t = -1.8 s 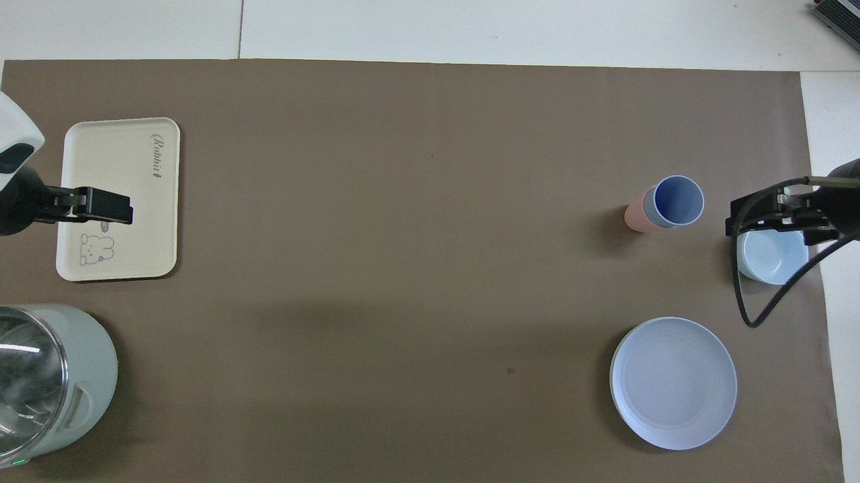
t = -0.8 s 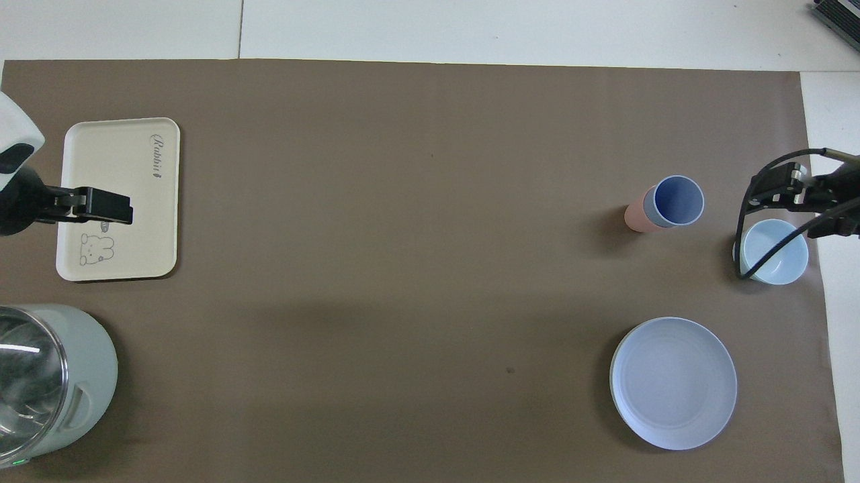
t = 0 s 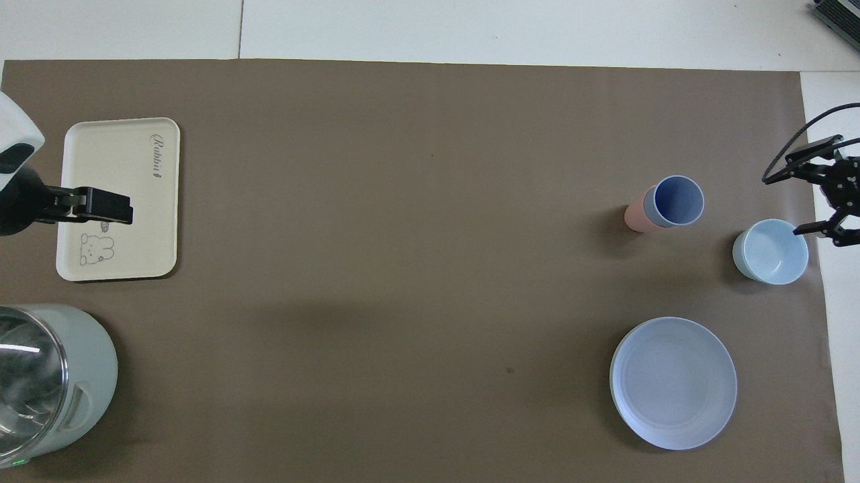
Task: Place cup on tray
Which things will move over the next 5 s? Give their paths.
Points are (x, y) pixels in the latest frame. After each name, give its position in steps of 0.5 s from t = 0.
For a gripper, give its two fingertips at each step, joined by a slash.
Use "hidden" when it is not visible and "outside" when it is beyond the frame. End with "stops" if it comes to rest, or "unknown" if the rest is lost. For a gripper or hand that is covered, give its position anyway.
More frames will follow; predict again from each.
blue cup: (669, 203) (669, 203) (669, 203) (669, 203) (669, 202) (666, 200) (645, 191) (565, 173) (473, 171) (426, 183) (398, 202)
pink cup: (654, 209) (654, 209) (654, 209) (654, 209) (653, 209) (650, 207) (630, 199) (557, 180) (475, 178) (433, 190) (409, 207)
robot's left gripper: (123, 214)/(50, 214) (123, 214)/(50, 214) (123, 214)/(50, 214) (123, 214)/(50, 214) (123, 214)/(50, 214) (123, 214)/(50, 214) (123, 214)/(50, 214) (110, 217)/(35, 218) (102, 232)/(24, 231) (150, 214)/(78, 229) (303, 198)/(236, 227)
robot's right gripper: (796, 227)/(770, 181) (748, 219)/(730, 176) (707, 221)/(695, 179) (665, 225)/(657, 184) (653, 233)/(647, 192) (638, 229)/(635, 190) (611, 220)/(607, 183) (544, 207)/(541, 165) (470, 212)/(467, 163) (427, 223)/(424, 173) (404, 242)/(398, 191)

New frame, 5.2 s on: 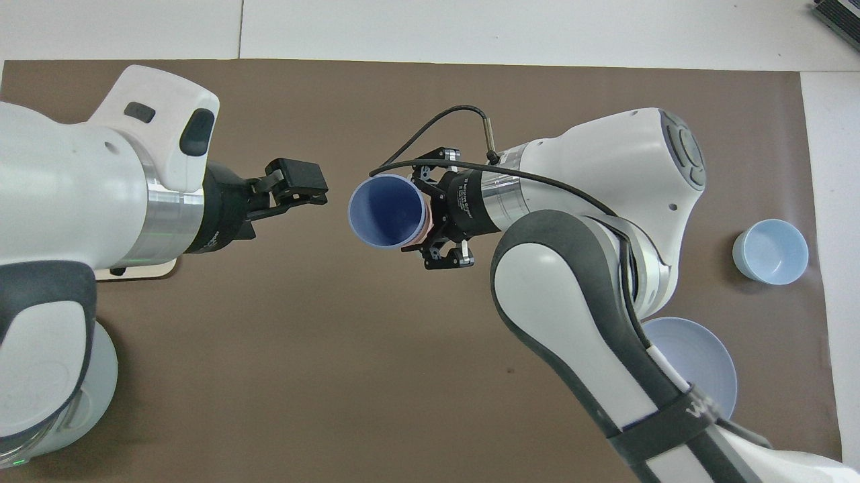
blue cup: (387, 211) (390, 211) (391, 206) (366, 192) (263, 173) (152, 165) (105, 174) (117, 188) (122, 190) stops
pink cup: (399, 215) (402, 215) (405, 212) (430, 197) (501, 158) (579, 152) (631, 176) (632, 189) (630, 193) stops
robot's left gripper: (316, 194)/(250, 227) (379, 200)/(331, 226) (360, 209)/(352, 214) (344, 205)/(341, 207) (238, 175)/(234, 177) (100, 165)/(97, 166) (57, 173)/(54, 174) (91, 189)/(89, 189) (103, 185)/(64, 183) (130, 194)/(65, 178) (176, 217)/(109, 209)
robot's right gripper: (405, 244)/(399, 193) (406, 243)/(400, 192) (408, 242)/(402, 190) (417, 234)/(412, 182) (477, 196)/(479, 145) (567, 182)/(574, 138) (614, 206)/(617, 169) (618, 214)/(620, 178) (614, 218)/(616, 179) (626, 230)/(627, 186) (675, 245)/(664, 200)

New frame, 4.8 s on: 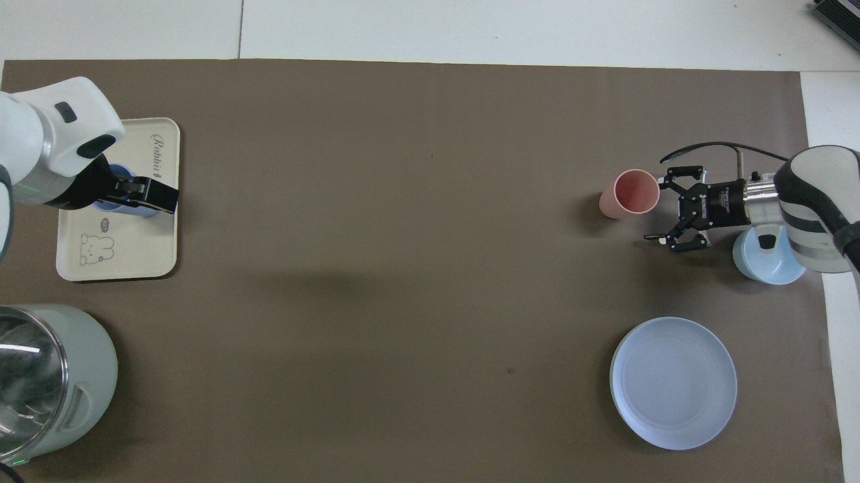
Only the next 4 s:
robot's left gripper: (177, 207)/(110, 199) (151, 228)/(78, 220) (145, 237)/(72, 229) (122, 243)/(48, 236) (129, 242)/(56, 234) (138, 247)/(66, 238) (131, 245)/(58, 237) stops
robot's right gripper: (654, 238)/(650, 193) (730, 240)/(705, 197) (749, 247)/(700, 220) (749, 234)/(685, 221) (774, 252)/(707, 236) (790, 244)/(720, 229) (798, 238)/(726, 234) stops

